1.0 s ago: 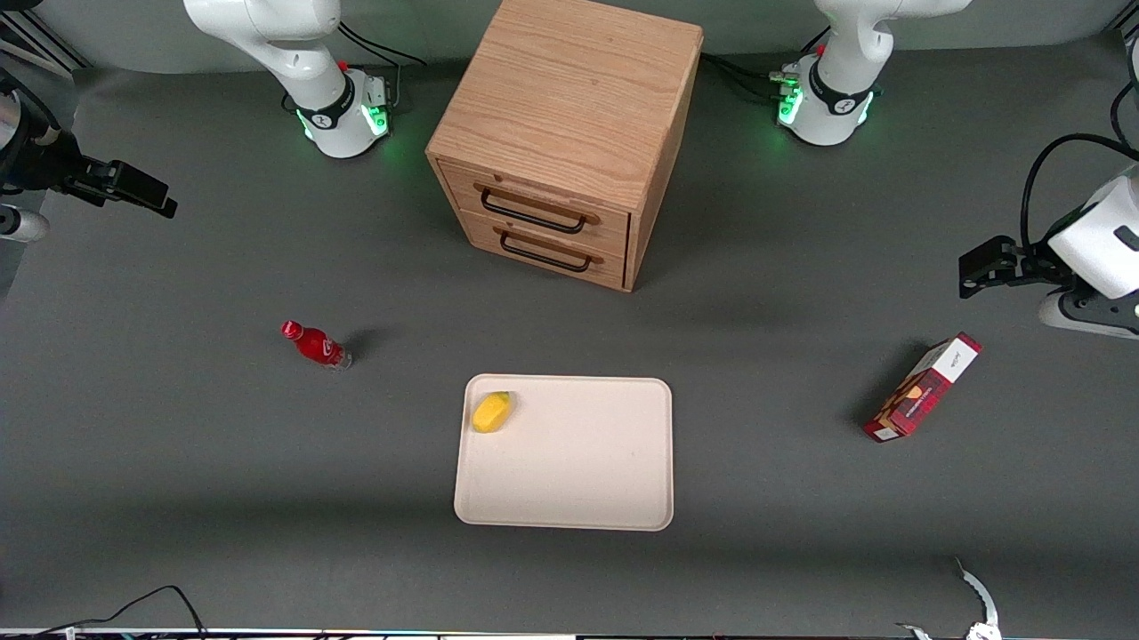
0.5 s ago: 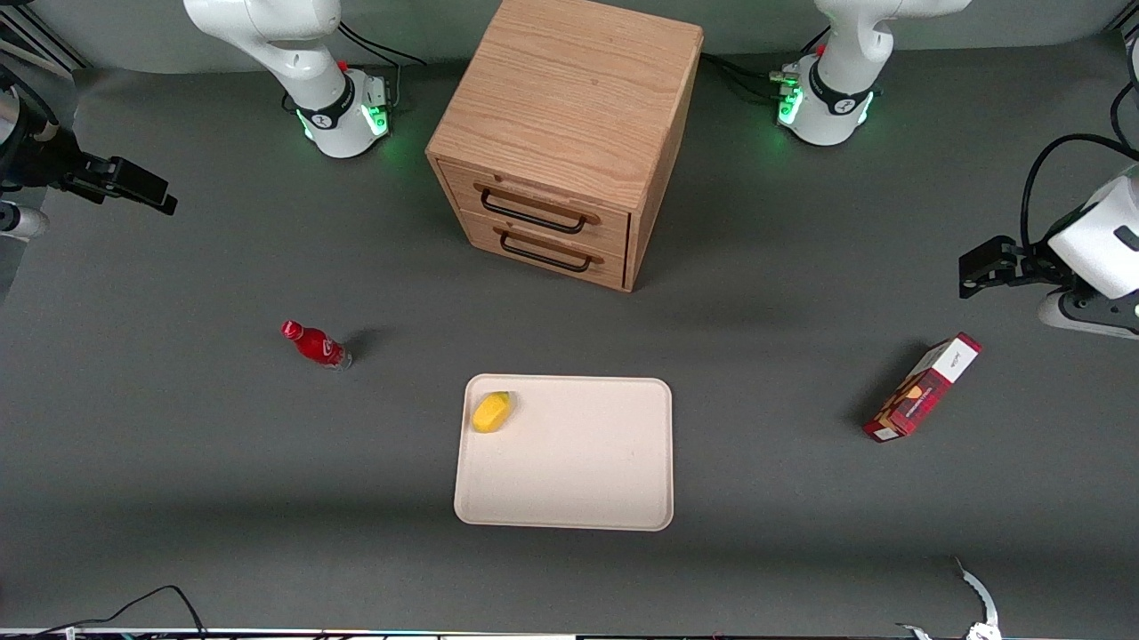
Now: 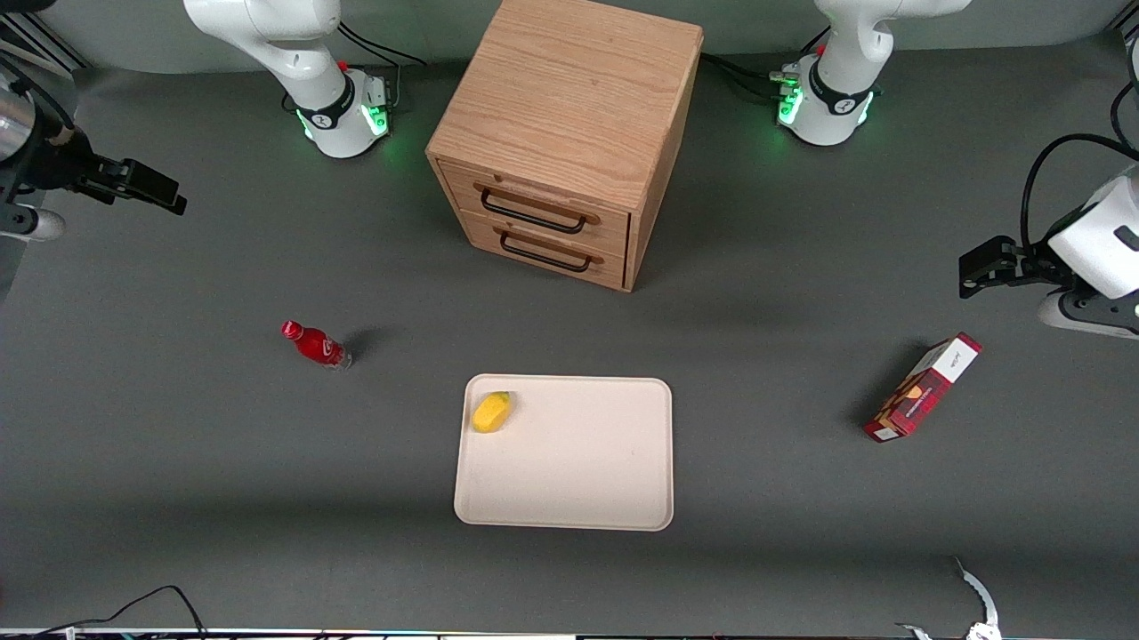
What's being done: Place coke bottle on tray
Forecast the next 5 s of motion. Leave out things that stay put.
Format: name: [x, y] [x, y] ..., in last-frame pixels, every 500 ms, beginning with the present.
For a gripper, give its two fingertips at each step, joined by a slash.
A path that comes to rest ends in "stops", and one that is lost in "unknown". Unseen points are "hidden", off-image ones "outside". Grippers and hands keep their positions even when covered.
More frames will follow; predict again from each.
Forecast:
red coke bottle: [319, 347] [319, 347] [319, 347] [319, 347] [321, 348] [315, 342] [351, 359] [414, 393] [440, 418] [457, 441] [472, 462]
gripper: [119, 200]/[183, 209] [188, 255]/[243, 264] [233, 315]/[281, 324] [275, 335]/[320, 346] [290, 332]/[317, 339] [299, 333]/[314, 336] [238, 302]/[257, 305] [360, 353]/[378, 363] [459, 436]/[472, 449] [457, 444]/[469, 457] [416, 403]/[460, 441]

